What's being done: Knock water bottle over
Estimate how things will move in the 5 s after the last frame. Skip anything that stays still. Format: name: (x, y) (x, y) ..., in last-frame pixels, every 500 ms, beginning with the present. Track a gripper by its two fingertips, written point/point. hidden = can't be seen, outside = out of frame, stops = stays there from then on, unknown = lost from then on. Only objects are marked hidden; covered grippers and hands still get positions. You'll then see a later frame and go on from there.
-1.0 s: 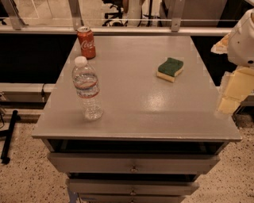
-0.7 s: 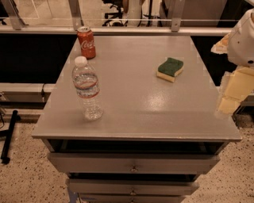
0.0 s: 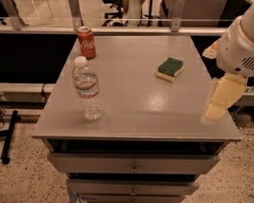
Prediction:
clear plastic water bottle: (88, 90) (88, 90) (88, 90) (88, 90) (88, 90) (88, 90) (88, 90) (88, 89) (88, 88) (90, 80) (95, 72)
robot gripper with yellow fingers: (207, 121)/(204, 55) (178, 136)/(183, 68) (143, 146)/(157, 78) (145, 146)/(159, 77) (129, 137)/(147, 73) (105, 123)/(130, 67) (89, 115)/(118, 67) (78, 111)/(107, 70) (73, 104)/(94, 77) (78, 93)/(90, 77) (86, 85)/(96, 71)

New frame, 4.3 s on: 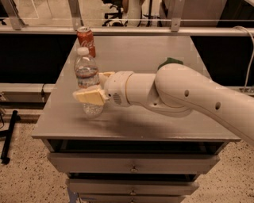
clear plastic water bottle: (88, 83) (93, 75) (98, 66) (104, 64) (111, 73) (119, 83) (122, 85) (123, 83) (125, 81) stops
robot gripper with yellow fingers: (75, 95)/(88, 79) (83, 87)/(94, 73) (91, 79)/(100, 67) (99, 77)/(106, 65) (108, 86)/(113, 73) (117, 95)/(121, 80) (120, 97)/(124, 82) (118, 104)/(128, 71) (119, 105)/(133, 62) (132, 104)/(152, 61) (140, 107)/(165, 63)

